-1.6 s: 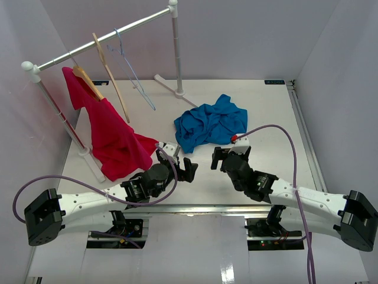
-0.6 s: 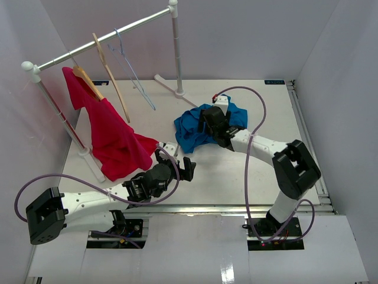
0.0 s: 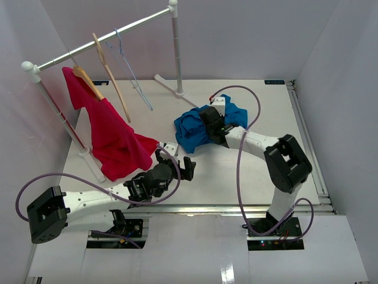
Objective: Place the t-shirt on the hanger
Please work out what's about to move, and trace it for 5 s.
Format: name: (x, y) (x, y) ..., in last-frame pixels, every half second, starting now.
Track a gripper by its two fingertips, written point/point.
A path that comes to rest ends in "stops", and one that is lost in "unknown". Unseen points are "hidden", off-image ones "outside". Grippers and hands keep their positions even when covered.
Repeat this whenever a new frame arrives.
blue t-shirt: (210, 124) (219, 135) (227, 147) (226, 147) (223, 146) (219, 145) (216, 147) (218, 151) (219, 155) stops
robot's left gripper: (177, 156)/(194, 162) (177, 154)/(194, 157) (195, 149)/(200, 151) (192, 152)/(196, 153) (195, 146)/(195, 146) (183, 102)/(183, 102) (185, 121)/(185, 121) (180, 150)/(180, 150) (180, 153)/(180, 153) (179, 155)/(179, 155) (180, 162)/(180, 162)
robot's right gripper: (214, 126)/(215, 126) (236, 155)/(236, 155) (238, 161)/(238, 161) (238, 162)/(238, 162) (238, 157)/(239, 157) (243, 111)/(244, 111) (235, 138)/(239, 138) (216, 140)/(230, 136) (209, 152)/(218, 146) (224, 150)/(224, 150) (223, 158)/(230, 156)

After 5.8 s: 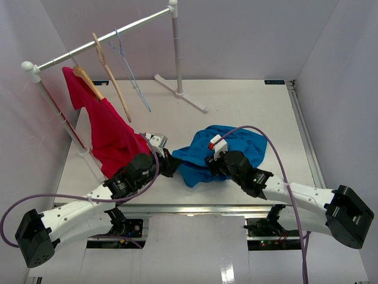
robot's left gripper: (182, 160)/(182, 160) (182, 158)/(182, 158) (183, 158)/(183, 158) (182, 158)/(182, 158) (182, 158)/(182, 158) (182, 158)/(182, 158) (184, 154)/(184, 154) (182, 135)/(193, 137) (131, 80)/(150, 74) (113, 89)/(128, 83) (114, 85)/(118, 84)
robot's right gripper: (205, 162)/(214, 154) (205, 167)/(214, 158) (204, 169)/(213, 160) (211, 161)/(221, 154) (216, 157)/(220, 154) (218, 159)/(218, 159) (218, 137)/(219, 137) (223, 143)/(223, 143) (221, 152)/(221, 152) stops

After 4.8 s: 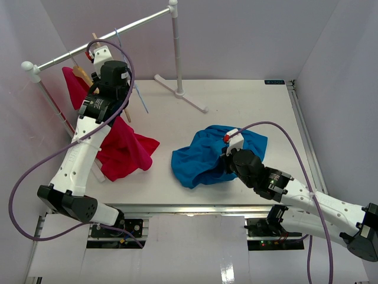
beige hanger: (112, 80) (112, 76) (113, 79) (114, 86) (127, 102) (140, 125) (154, 141) (167, 147) (178, 153) (177, 164) (179, 165)
robot's left gripper: (110, 88)/(120, 84) (117, 81)/(117, 81) (115, 79)/(115, 79) (114, 94)/(114, 94) (124, 110)/(124, 110) (135, 130)/(135, 130) (150, 145)/(150, 145) (167, 157)/(167, 157) (163, 157)/(163, 157) (161, 169)/(161, 169) (163, 170)/(163, 170)
robot's right gripper: (221, 155)/(221, 155) (221, 155)/(221, 155) (220, 155)/(220, 155) (220, 156)/(220, 156) (219, 156)/(219, 156) (219, 156)/(219, 156) (221, 156)/(221, 155) (231, 147)/(231, 147) (232, 146)/(232, 146) (234, 143)/(234, 143) (233, 139)/(233, 139)

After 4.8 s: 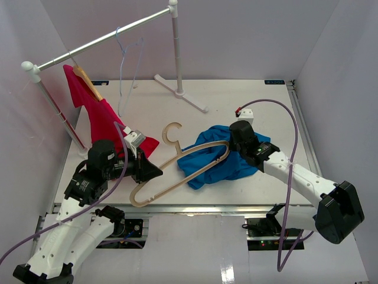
beige hanger: (178, 167) (182, 161) (188, 151) (190, 149) (193, 151) (208, 149) (208, 151) (204, 161) (204, 166) stops
light blue wire hanger: (129, 72) (127, 73) (131, 72) (131, 71) (130, 68) (128, 66) (129, 64) (129, 65) (130, 66) stops
robot's left gripper: (162, 171)/(162, 171) (167, 164)/(167, 164) (176, 156)/(176, 156) (175, 157)/(175, 157) (178, 157)/(178, 157) (193, 154)/(193, 154) (190, 160)/(190, 160) (187, 171)/(187, 171) (186, 174)/(186, 174) (186, 177)/(186, 177) (186, 172)/(186, 172)
robot's right gripper: (234, 139)/(234, 139) (232, 136)/(232, 136) (228, 132)/(228, 132) (232, 126)/(232, 126) (226, 128)/(226, 128) (211, 137)/(212, 137) (203, 140)/(212, 134) (208, 151)/(215, 134) (199, 168)/(200, 152) (201, 165)/(201, 163) (203, 168)/(205, 151)

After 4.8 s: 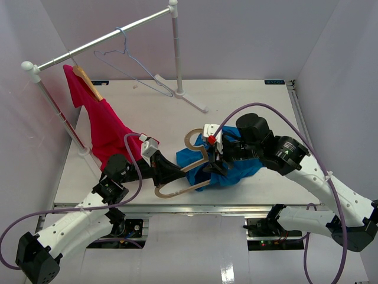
blue t-shirt: (224, 158) (228, 160) (231, 162) (230, 161) (230, 161) (230, 162) (232, 163) (233, 163) (237, 164) (239, 165) (230, 162)
beige hanger: (204, 167) (205, 170) (210, 165) (217, 147) (219, 140) (220, 140) (222, 141) (228, 146) (235, 154) (237, 161) (223, 155)
robot's left gripper: (186, 173)/(186, 173) (186, 172)/(186, 172) (187, 160)/(188, 164) (168, 130)/(176, 137) (186, 160)/(193, 161) (201, 165)/(208, 166) (206, 170)/(213, 171) (207, 170)/(207, 170) (189, 137)/(189, 137) (188, 129)/(188, 129) (186, 126)/(186, 126)
robot's right gripper: (203, 170)/(204, 154) (200, 165)/(201, 153) (205, 160)/(205, 158) (218, 143)/(219, 140) (218, 136)/(220, 134) (218, 137)/(220, 135) (220, 138)/(222, 136) (223, 140)/(226, 139) (236, 148)/(238, 146) (236, 157)/(238, 155) (224, 161)/(226, 159)

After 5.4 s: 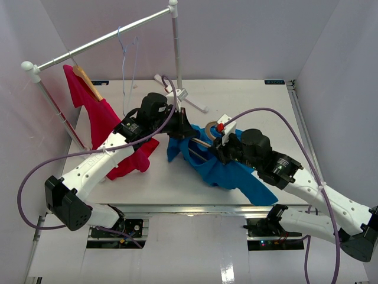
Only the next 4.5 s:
blue t-shirt: (222, 160) (221, 157) (222, 154) (223, 150) (224, 152) (224, 163) (224, 170) (223, 168) (220, 168) (217, 165)
beige hanger: (210, 150) (215, 145) (219, 142) (223, 139) (226, 142) (225, 159) (222, 170) (219, 169) (217, 166) (216, 156)
robot's left gripper: (196, 134)/(196, 134) (188, 130)/(197, 133) (187, 144)/(195, 147) (196, 149)/(196, 149) (186, 149)/(192, 152) (167, 123)/(176, 134) (182, 149)/(185, 162) (185, 157)/(186, 170) (185, 166)/(185, 166) (186, 158)/(186, 159)
robot's right gripper: (208, 148)/(210, 146) (212, 140)/(214, 138) (216, 137)/(218, 136) (219, 135)/(221, 133) (224, 136)/(226, 134) (220, 159)/(222, 157) (217, 171)/(217, 168) (212, 166)/(213, 164) (211, 164)/(212, 161) (230, 152)/(237, 144)

